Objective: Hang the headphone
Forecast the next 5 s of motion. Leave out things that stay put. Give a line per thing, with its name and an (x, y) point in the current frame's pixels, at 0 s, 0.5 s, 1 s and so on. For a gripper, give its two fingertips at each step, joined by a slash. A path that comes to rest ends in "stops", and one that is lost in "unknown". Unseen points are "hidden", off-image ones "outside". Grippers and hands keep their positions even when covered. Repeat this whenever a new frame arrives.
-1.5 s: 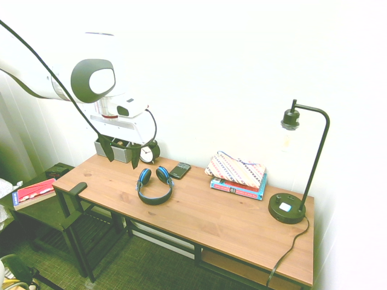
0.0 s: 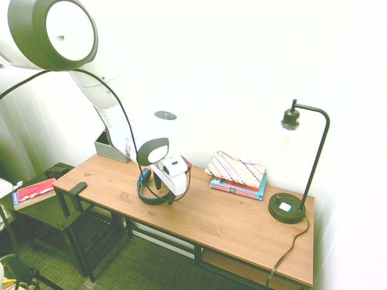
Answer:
black and blue headphones: (155, 186) (154, 186) (153, 186) (152, 186) (135, 182) (100, 182) (65, 201) (48, 213) (51, 218) (55, 223) (62, 227)
gripper: (171, 202)/(160, 189) (170, 202)/(159, 189) (167, 202)/(159, 193) (164, 201)/(161, 198) (148, 196)/(148, 196) (109, 192)/(109, 192) (79, 203)/(79, 203) (70, 215)/(70, 215) (76, 223)/(76, 223) (77, 222)/(77, 222) (79, 219)/(75, 219)

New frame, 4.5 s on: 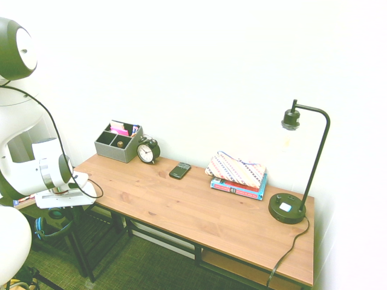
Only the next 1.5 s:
black and blue headphones: (54, 223) (61, 226) (75, 228) (77, 228)
gripper: (77, 222)/(77, 222) (78, 219)/(75, 219) (78, 207)/(67, 208) (94, 174)/(73, 175)

